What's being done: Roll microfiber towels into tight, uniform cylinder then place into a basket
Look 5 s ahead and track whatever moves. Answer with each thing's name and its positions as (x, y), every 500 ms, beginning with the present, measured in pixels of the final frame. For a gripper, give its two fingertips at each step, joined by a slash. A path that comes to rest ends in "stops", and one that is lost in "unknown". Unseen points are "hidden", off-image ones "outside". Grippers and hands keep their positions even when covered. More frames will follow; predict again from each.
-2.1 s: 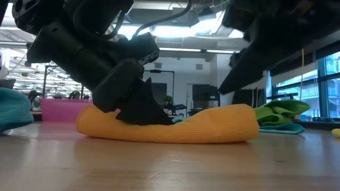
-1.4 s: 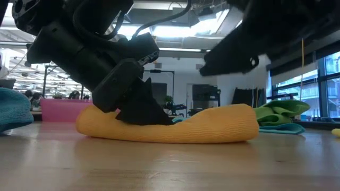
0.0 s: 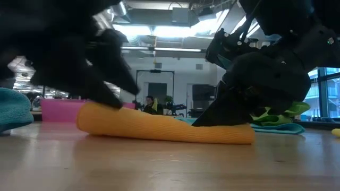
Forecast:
orange microfiber towel: (164, 127) (164, 128) (164, 129) (166, 129) (170, 127) (156, 126) (158, 127) (159, 127) (160, 127) (161, 127) (164, 128)
robot's left gripper: (135, 93)/(119, 108) (156, 102)/(140, 132) (149, 125)/(135, 145) (140, 139)/(140, 140) (139, 142)/(139, 142) (131, 134)/(131, 134) (138, 135)/(138, 135) (139, 135)/(139, 135) (138, 135)/(138, 135) stops
robot's right gripper: (198, 141)/(198, 140) (199, 143)/(199, 142) (199, 143)/(199, 142) (195, 137)/(195, 137) (211, 67)/(207, 68) (252, 104)/(226, 91) (224, 134)/(207, 105) (227, 139)/(214, 115) (226, 141)/(225, 139) (226, 125)/(226, 125) (227, 129)/(226, 129)

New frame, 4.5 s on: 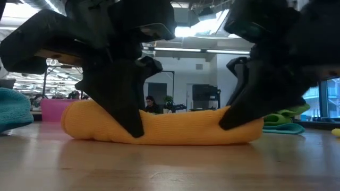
orange microfiber towel: (161, 127) (164, 128) (162, 122) (164, 122) (173, 121) (173, 120) (172, 122) (171, 123) stops
robot's left gripper: (134, 137)/(134, 137) (136, 137)/(136, 137) (136, 119)/(136, 119) (137, 125)/(136, 125) (143, 114)/(137, 114) (163, 78)/(159, 75) (182, 101)/(181, 100) (177, 118)/(177, 118) (169, 127)/(169, 127) stops
robot's right gripper: (226, 125)/(226, 125) (227, 129)/(226, 129) (226, 115)/(226, 115) (222, 126)/(221, 126) (227, 134)/(227, 135) (226, 134)/(226, 135) (226, 134)/(226, 135) (225, 130)/(221, 131) (225, 108)/(215, 108) (221, 22)/(208, 35) (215, 84)/(214, 84)

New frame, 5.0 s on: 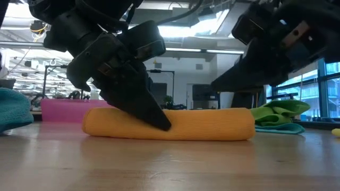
robot's left gripper: (169, 127)/(169, 127) (170, 127)/(170, 127) (170, 127)/(170, 127) (174, 110)/(173, 110) (160, 113)/(161, 114) (153, 122)/(153, 122) (152, 126)/(152, 126) (153, 114)/(153, 115) (139, 104)/(135, 106) (132, 109)/(127, 117) (137, 125)/(133, 138)
robot's right gripper: (215, 84)/(214, 84) (205, 101)/(205, 102) (200, 117)/(200, 117) (203, 126)/(203, 126) (204, 127)/(204, 127) (203, 126)/(203, 126) (204, 115)/(204, 116) (207, 127)/(207, 127) stops

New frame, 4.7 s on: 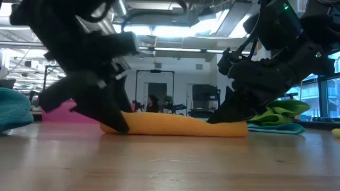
orange microfiber towel: (172, 124) (174, 124) (177, 123) (177, 123) (177, 123) (174, 121) (162, 109) (139, 83) (119, 77) (100, 70) (91, 79)
robot's left gripper: (134, 120)/(128, 131) (138, 125)/(135, 137) (136, 134)/(136, 135) (134, 136)/(134, 136) (134, 137)/(134, 137) (134, 138)/(134, 138) (130, 122)/(130, 122) (115, 70)/(115, 70) (97, 58)/(97, 58) (80, 63)/(80, 63) (71, 71)/(71, 71)
robot's right gripper: (208, 129)/(209, 129) (209, 129)/(209, 129) (209, 114)/(209, 114) (226, 68)/(220, 71) (234, 126)/(224, 113) (232, 133)/(227, 123) (219, 124)/(218, 123) (169, 69)/(169, 69) (154, 52)/(154, 52) (129, 73)/(130, 73) (120, 81)/(120, 80)

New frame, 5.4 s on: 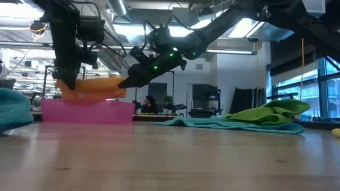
orange microfiber towel: (91, 89) (91, 92) (89, 97) (87, 100) (88, 99) (87, 104) (87, 110) stops
robot's left gripper: (71, 88)/(71, 88) (72, 92)/(72, 92) (70, 97)/(70, 97) (67, 96)/(66, 100) (75, 78)/(74, 81) (76, 78)/(75, 82) (77, 78)/(77, 82) (97, 41)/(99, 41) (124, 25)/(124, 21) (124, 89)/(125, 90) (112, 105)/(114, 110)
robot's right gripper: (120, 83)/(120, 83) (118, 87)/(119, 87) (115, 99)/(115, 99) (114, 99)/(115, 99) (113, 99)/(114, 99) (110, 98)/(111, 98) (107, 88)/(108, 88) (128, 35)/(127, 39) (169, 17)/(165, 21) (203, 33)/(199, 38) (207, 37)/(202, 40)

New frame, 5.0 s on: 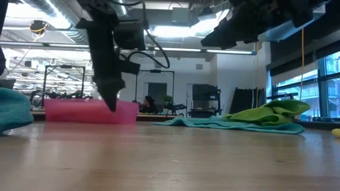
robot's left gripper: (112, 105)/(114, 110) (149, 80)/(152, 83) (191, 18)/(195, 16) (190, 29)/(194, 28) (177, 22)/(181, 19) (175, 20)/(178, 17) (175, 20)/(178, 17) (175, 20)/(177, 16) stops
robot's right gripper: (207, 37)/(202, 40) (206, 45)/(201, 47) (211, 39)/(206, 42) (201, 53)/(198, 53) (209, 67)/(206, 67) (210, 63)/(207, 63) (211, 66)/(208, 65) (217, 78)/(217, 76) (241, 97)/(243, 94) (219, 103)/(222, 101) (223, 110)/(226, 106)

